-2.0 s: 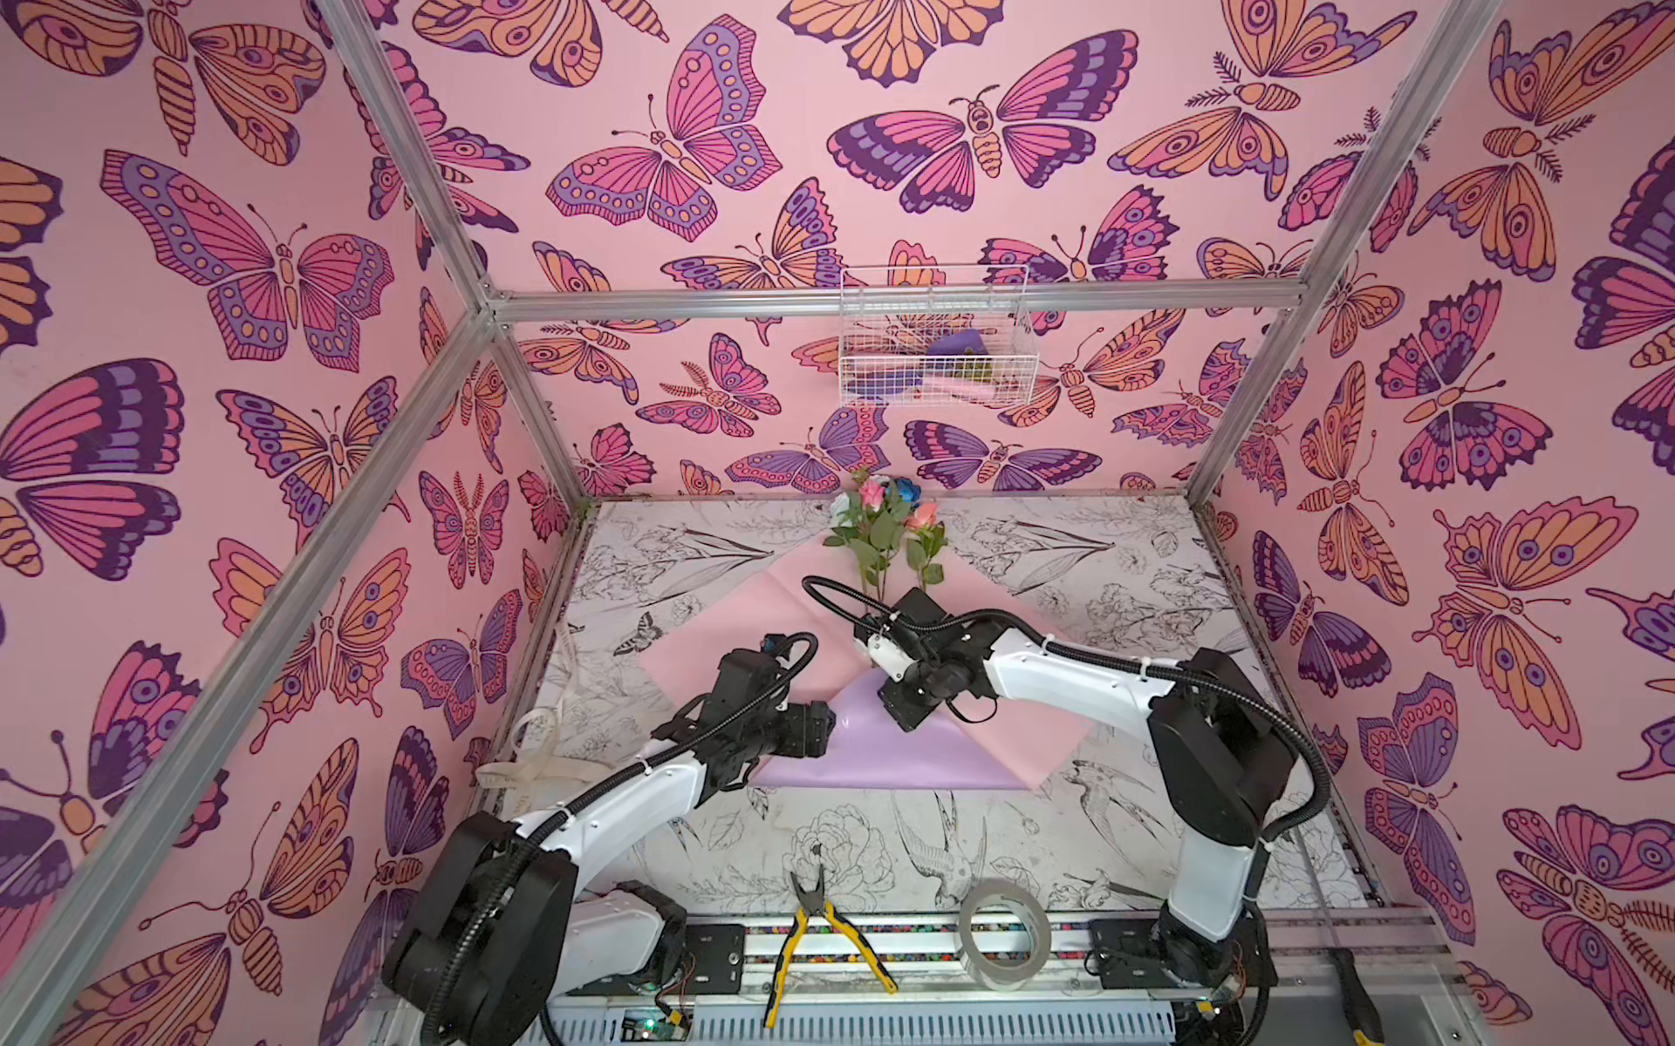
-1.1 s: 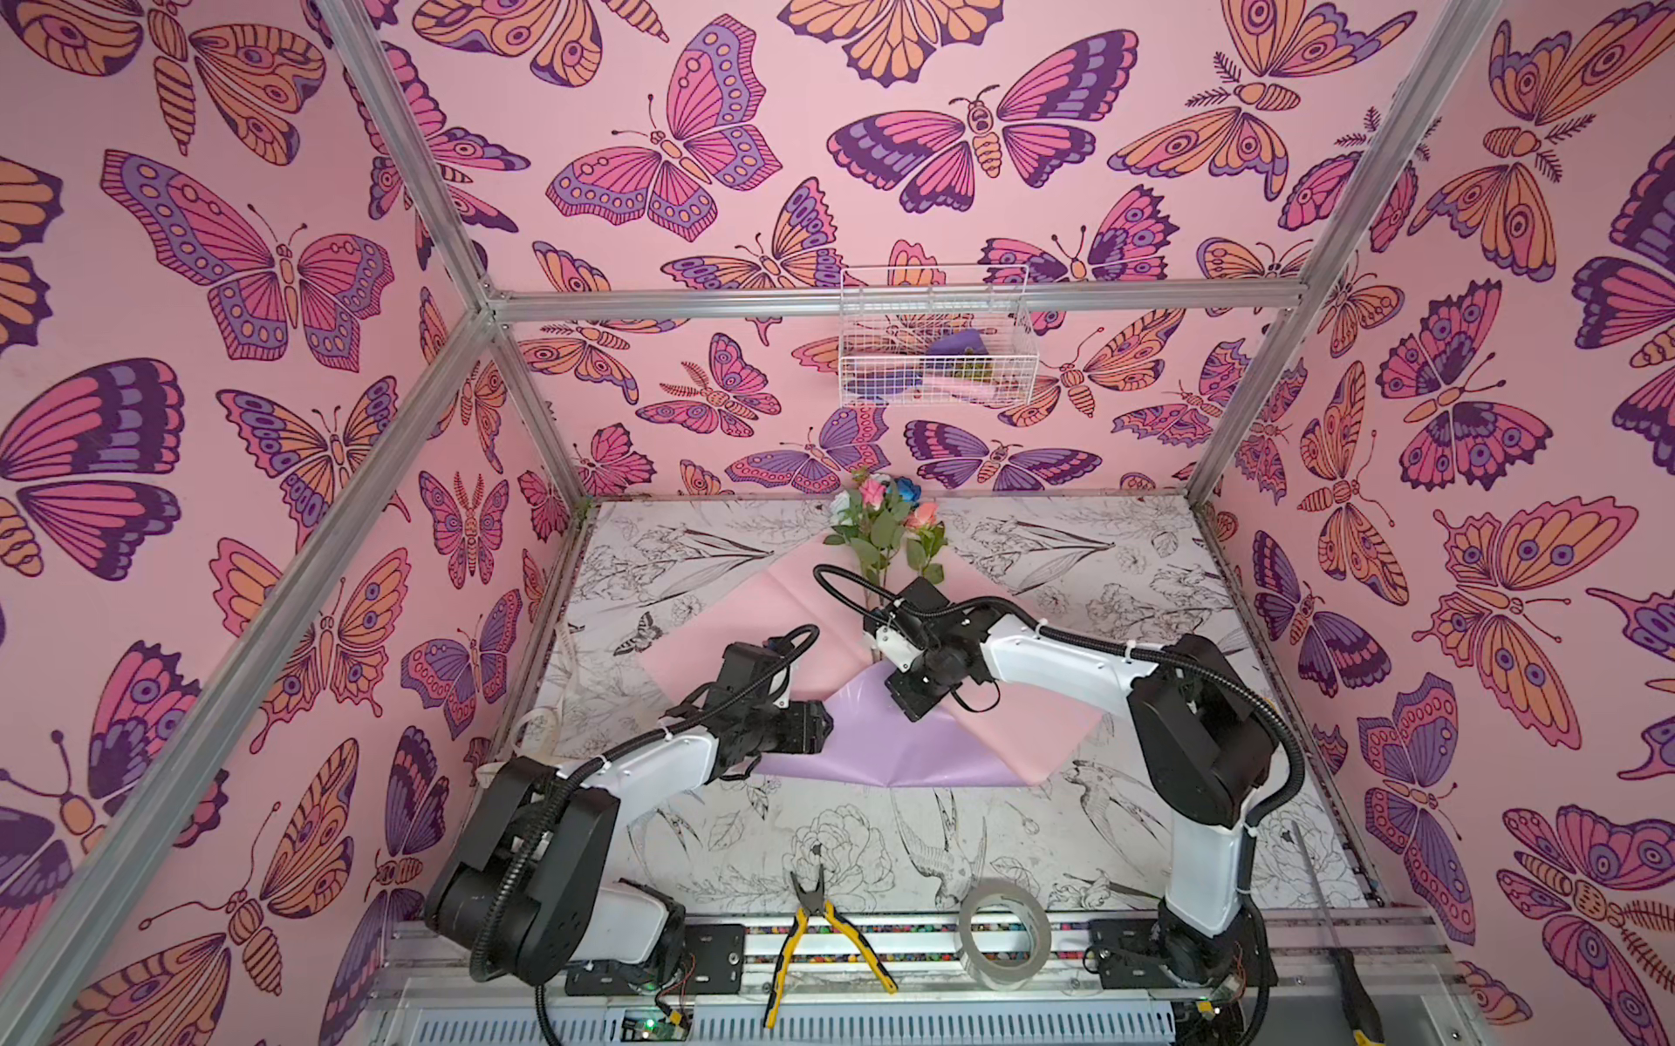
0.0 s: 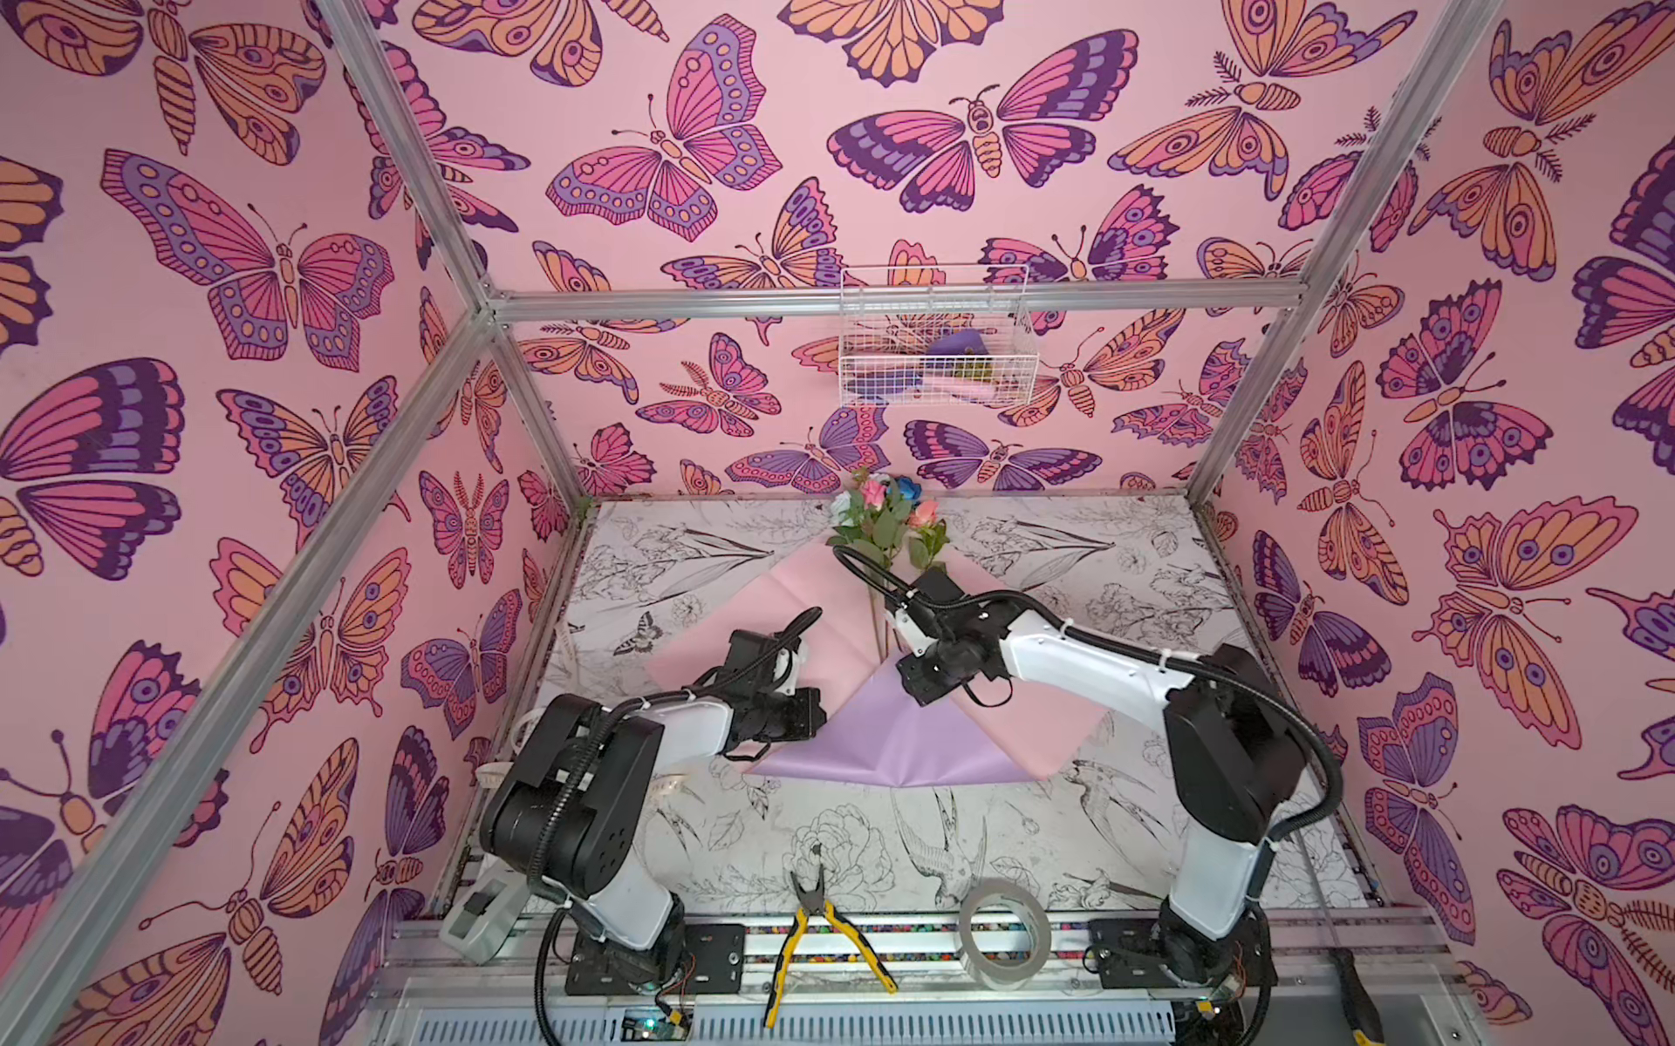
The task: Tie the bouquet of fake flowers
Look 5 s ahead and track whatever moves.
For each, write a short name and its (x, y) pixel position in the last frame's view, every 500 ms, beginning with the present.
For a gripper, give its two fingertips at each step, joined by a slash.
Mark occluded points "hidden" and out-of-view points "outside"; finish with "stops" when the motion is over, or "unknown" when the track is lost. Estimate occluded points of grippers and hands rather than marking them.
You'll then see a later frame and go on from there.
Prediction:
robot's left gripper: (825, 719)/(826, 719) (827, 717)/(828, 717) (825, 716)/(833, 715) (811, 722)/(827, 718) (837, 758)/(847, 756) (829, 767)/(831, 767) (832, 763)/(833, 763) (831, 763)/(832, 763) stops
robot's right gripper: (905, 683)/(928, 669) (945, 720)/(962, 714) (940, 764)/(948, 763) (938, 755)/(946, 754) (940, 754)/(947, 753) (938, 749)/(947, 748) (909, 769)/(917, 768) (917, 776)/(924, 775) (963, 779)/(971, 778) (1034, 778)/(1041, 779) (1023, 731)/(1032, 732)

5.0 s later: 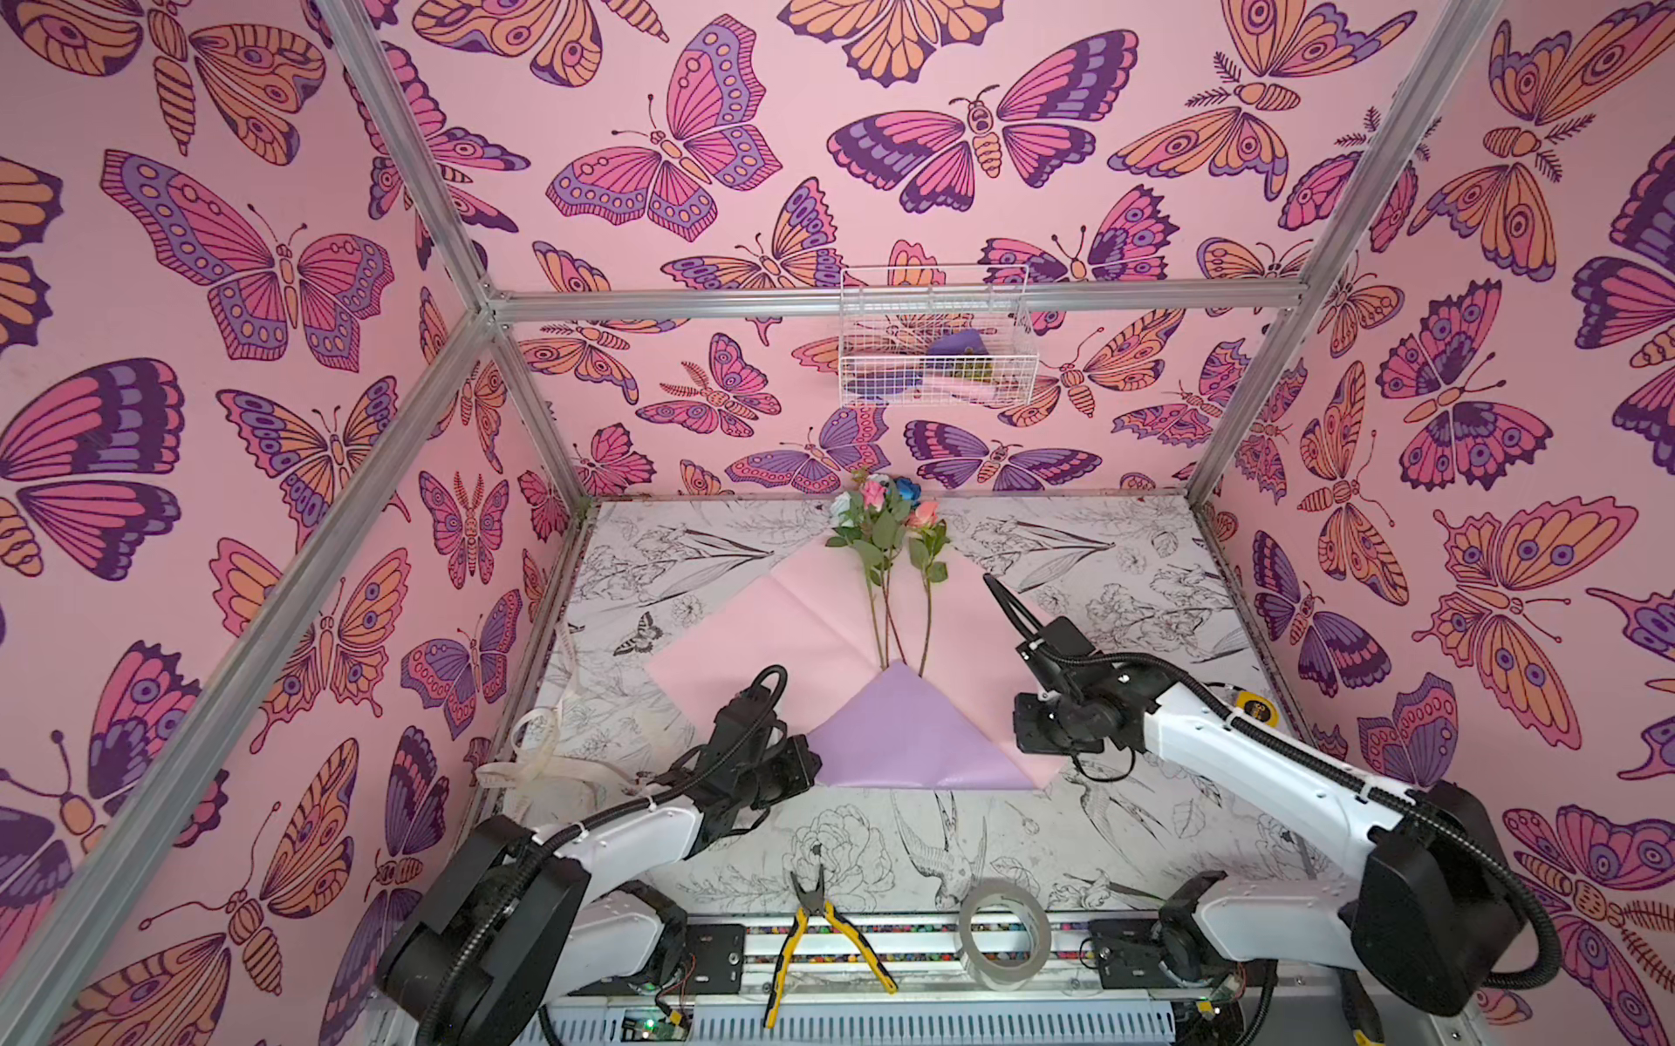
robot's left gripper: (818, 762)/(819, 762) (850, 755)/(851, 754) (848, 776)/(849, 776) (814, 787)/(815, 786) (738, 781)/(745, 773) (739, 795)/(770, 759) (764, 775)/(786, 748) (760, 776)/(779, 754) (769, 774)/(784, 762) (759, 775)/(779, 755) (759, 772)/(774, 753)
robot's right gripper: (1023, 731)/(1032, 732) (918, 749)/(924, 748) (905, 753)/(910, 753) (905, 754)/(909, 754) (903, 755)/(907, 755) (902, 755)/(905, 755) (899, 758)/(904, 758) (888, 750)/(894, 750) (861, 753)/(866, 753) stops

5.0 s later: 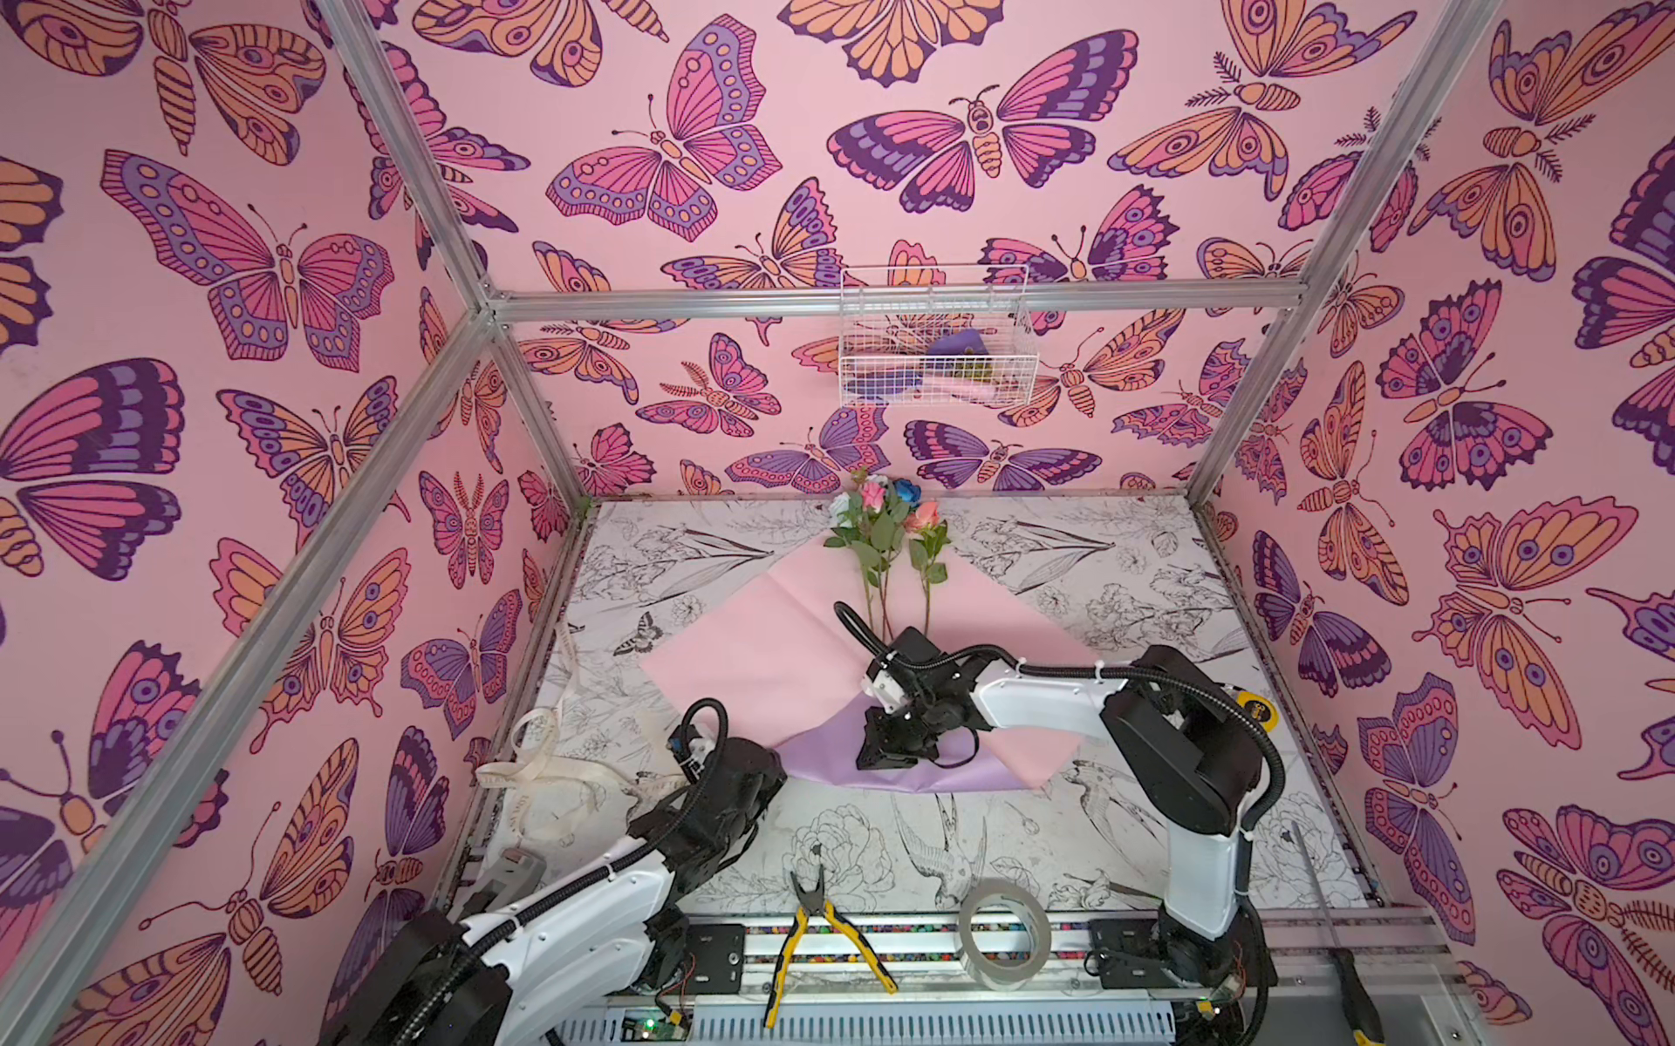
pink and purple wrapping paper: (885, 669) (898, 667) (922, 669) stops
robot's left gripper: (759, 772)/(774, 753) (785, 739)/(786, 739) (842, 727)/(843, 727) (858, 730)/(858, 730) (870, 726)/(871, 725) (879, 725)/(880, 725) (869, 740)/(884, 732) (855, 744)/(867, 737) (854, 759)/(861, 755) (856, 758)/(862, 754) (825, 700)/(832, 695)
robot's right gripper: (856, 763)/(861, 763) (856, 763)/(861, 763) (855, 763)/(860, 764) (871, 742)/(878, 742) (888, 699)/(909, 701) (857, 674)/(893, 675) (876, 683)/(891, 682) (881, 684)/(895, 683) (900, 690)/(918, 688) (868, 725)/(878, 723) (870, 735)/(878, 734)

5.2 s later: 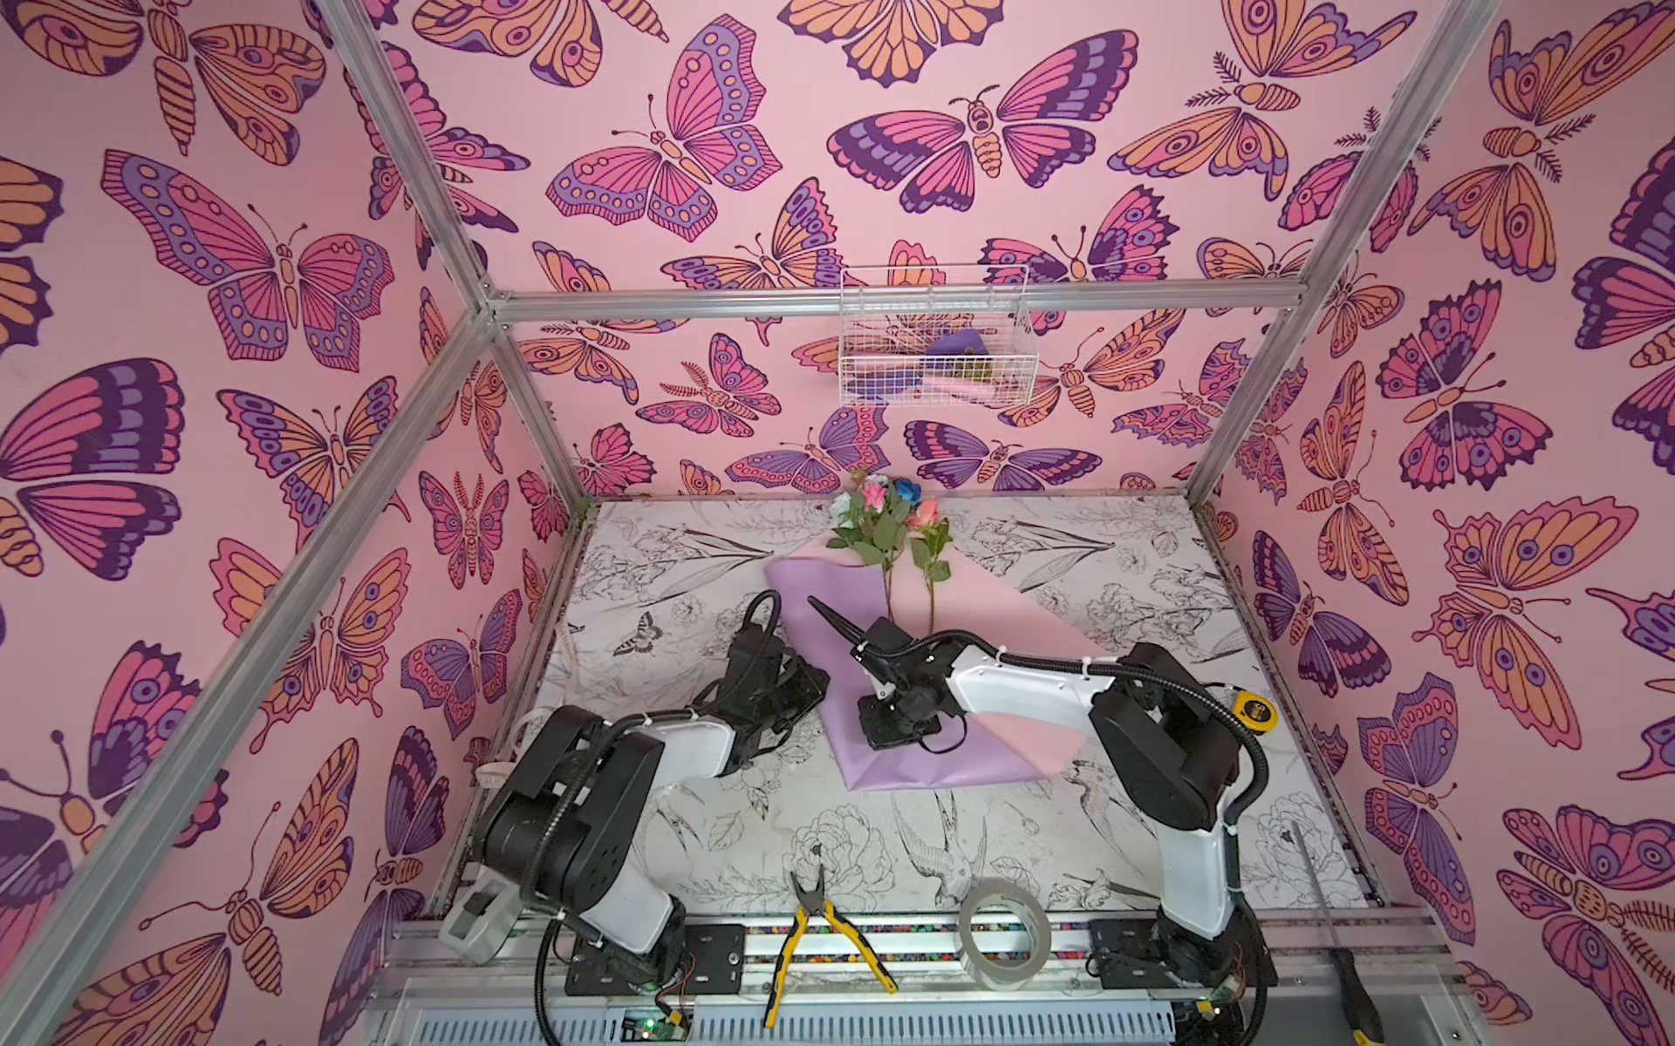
robot's left gripper: (822, 681)/(828, 676) (812, 662)/(815, 659) (779, 614)/(782, 609) (765, 580)/(768, 576) (754, 581)/(757, 577) (827, 692)/(830, 689) (889, 700)/(890, 699) (897, 712)/(898, 712) stops
robot's right gripper: (870, 735)/(878, 734) (869, 736)/(877, 735) (869, 736)/(877, 735) (868, 736)/(875, 735) (865, 738)/(876, 738) (867, 718)/(884, 717) (925, 738)/(937, 739) (963, 774)/(974, 775) (1033, 788)/(1043, 792) (1010, 767)/(1049, 793) (985, 738)/(1014, 769)

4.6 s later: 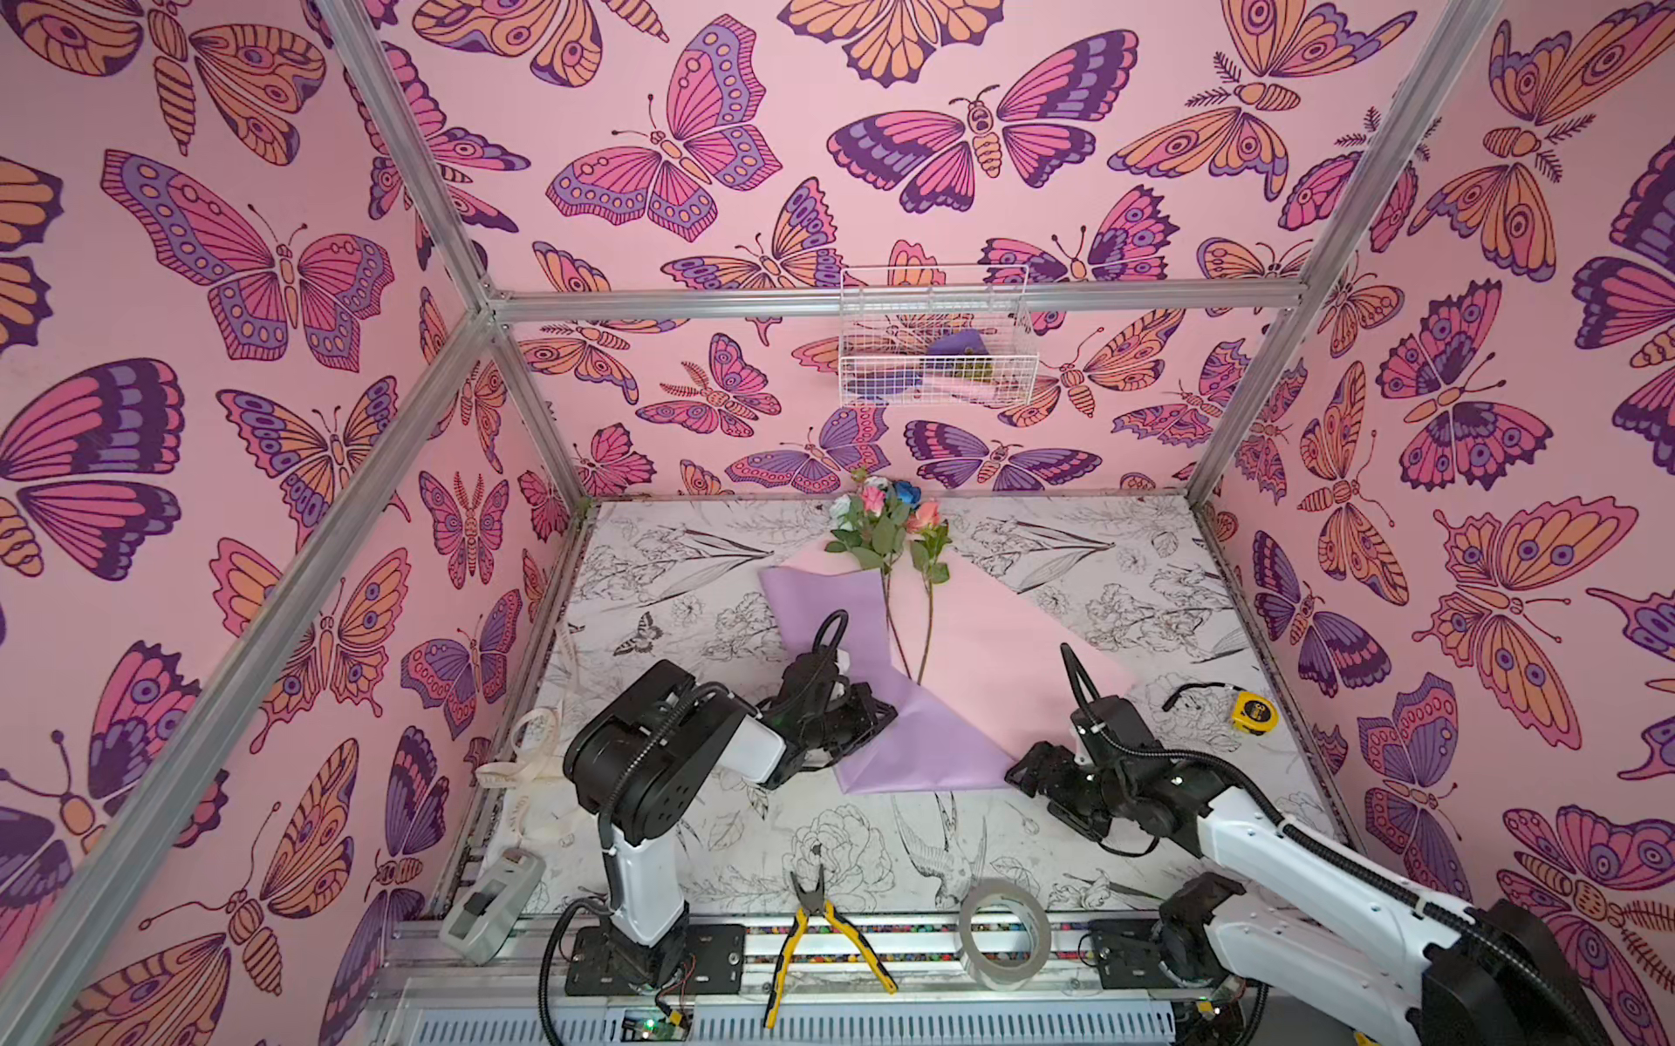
pink and purple wrapping paper: (924, 669) (924, 667) (924, 662) (919, 662) (912, 660) (900, 657) (886, 659) (872, 660) stops
robot's left gripper: (896, 714)/(897, 714) (896, 715)/(897, 714) (894, 716)/(894, 716) (893, 718)/(893, 717) (892, 713)/(894, 712) (875, 731)/(877, 730) (879, 744)/(879, 744) (873, 737)/(874, 736) (804, 723)/(821, 710) (819, 706)/(856, 687) (852, 707)/(869, 699)
robot's right gripper: (1008, 774)/(1047, 804) (982, 730)/(1010, 761) (1015, 707)/(1046, 736) (1032, 679)/(1055, 696) (1034, 669)/(1036, 670) (1000, 640)/(1000, 640) (900, 609)/(900, 609) (858, 639)/(858, 639) (844, 645)/(852, 643) (833, 657)/(851, 654) (827, 656)/(850, 653)

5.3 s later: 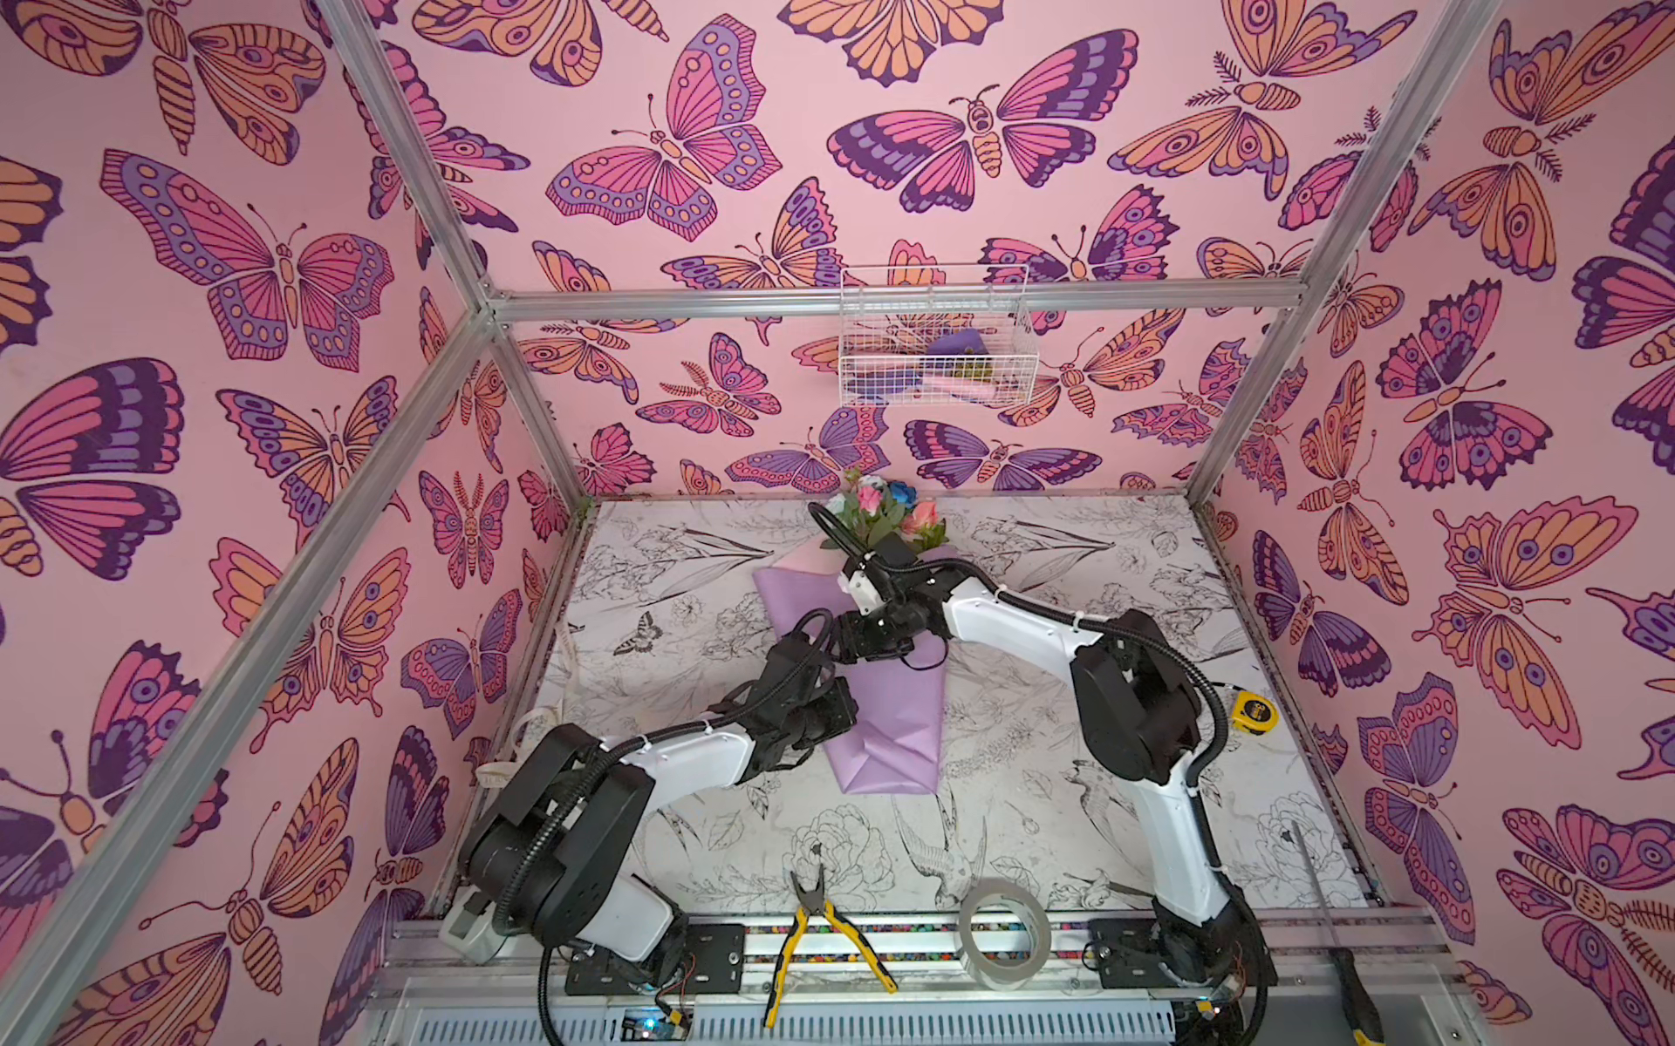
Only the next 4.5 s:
robot's left gripper: (855, 707)/(856, 707) (839, 719)/(840, 719) (838, 723)/(839, 722) (836, 726)/(838, 725) (803, 724)/(830, 710) (771, 680)/(795, 664) (794, 678)/(809, 669) stops
robot's right gripper: (823, 650)/(854, 646) (871, 661)/(900, 657) (912, 749)/(921, 748) (895, 766)/(902, 766) (894, 772)/(900, 771) (891, 770)/(897, 770) (888, 771)/(894, 771) (881, 770)/(892, 770) (855, 761)/(862, 761) (845, 777)/(850, 777)

